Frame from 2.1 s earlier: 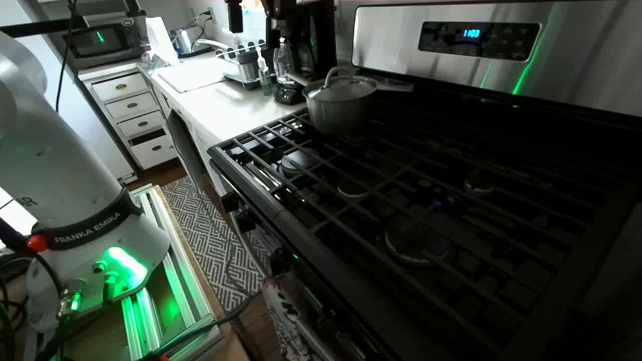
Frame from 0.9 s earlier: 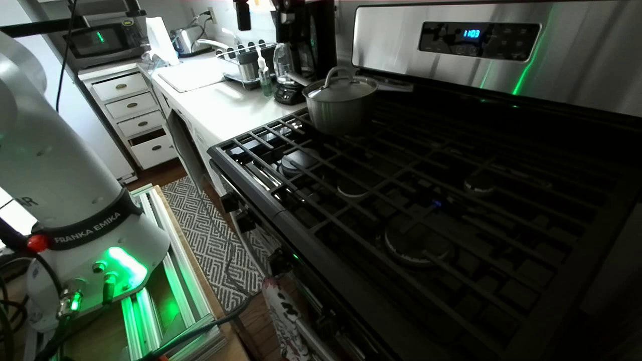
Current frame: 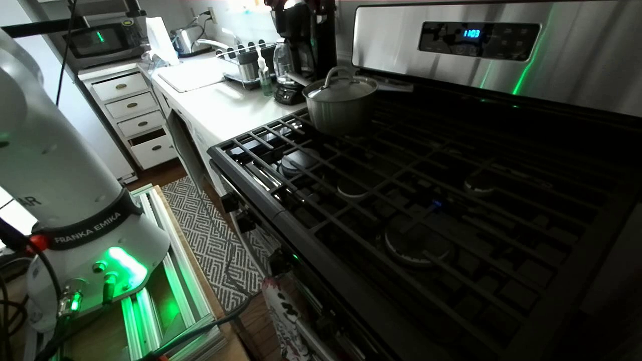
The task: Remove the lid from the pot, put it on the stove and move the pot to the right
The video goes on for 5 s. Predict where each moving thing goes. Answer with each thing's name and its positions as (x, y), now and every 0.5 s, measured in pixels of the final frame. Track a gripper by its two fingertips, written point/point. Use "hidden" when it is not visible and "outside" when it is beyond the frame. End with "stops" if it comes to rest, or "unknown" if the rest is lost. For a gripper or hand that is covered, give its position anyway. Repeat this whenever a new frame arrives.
steel pot lid: (340, 87) (340, 87) (340, 87) (340, 87) (340, 87) (340, 87) (340, 87) (340, 87) (341, 87) (343, 80) (349, 74)
gripper: (317, 38)/(285, 34) (319, 40)/(287, 35) (327, 57)/(301, 51) (343, 65)/(319, 59) (345, 72)/(323, 65) (340, 75)/(330, 71) (343, 75)/(328, 69) (340, 79)/(332, 75) (339, 79)/(336, 77) (340, 72)/(337, 71) (345, 62)/(342, 61)

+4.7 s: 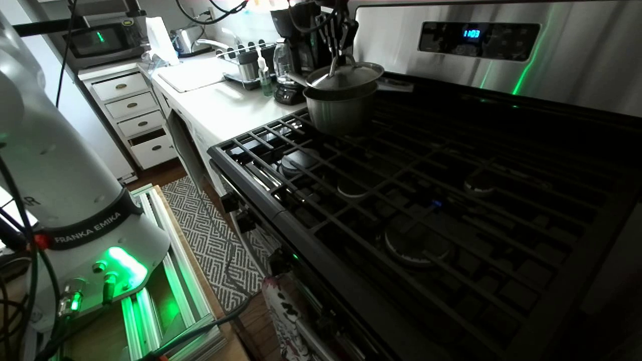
steel pot lid: (345, 75) (351, 75) (351, 94) (357, 112) (359, 139) (353, 160) (352, 168) stops
gripper: (342, 65)/(339, 64) (349, 64)/(346, 63) (347, 84)/(344, 82) (350, 98)/(347, 96) (355, 130)/(354, 126) (350, 149)/(348, 145) (346, 163)/(344, 159) (347, 167)/(343, 155) (365, 144)/(354, 123) (378, 95)/(361, 79) (385, 102)/(365, 89)

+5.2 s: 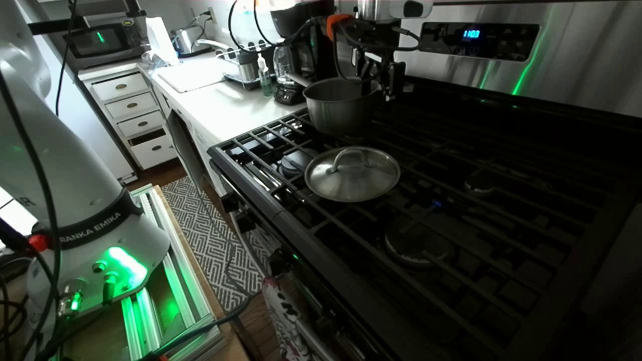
steel saucepan: (340, 104) (344, 105) (356, 107) (367, 111) (374, 114) (381, 117) (401, 121) (425, 129) (445, 139) (465, 144) (477, 146)
gripper: (386, 110)/(367, 98) (381, 114)/(372, 109) (383, 115)/(382, 114) (397, 122)/(396, 121) (406, 126)/(404, 125) (413, 129)/(411, 128) (438, 136)/(436, 135) (464, 145)/(462, 144) (487, 159)/(485, 158) (511, 166)/(508, 164) (524, 170)/(519, 167)

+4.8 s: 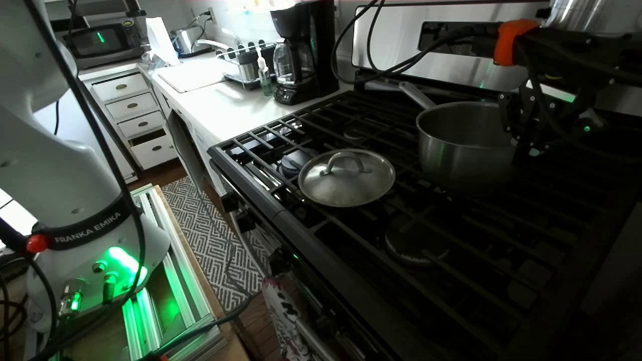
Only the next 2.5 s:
gripper: (520, 168)/(517, 166) (536, 174)/(518, 164) (570, 158)/(519, 135) (573, 90)/(507, 74) (509, 71)/(455, 57) (484, 76)/(437, 61)

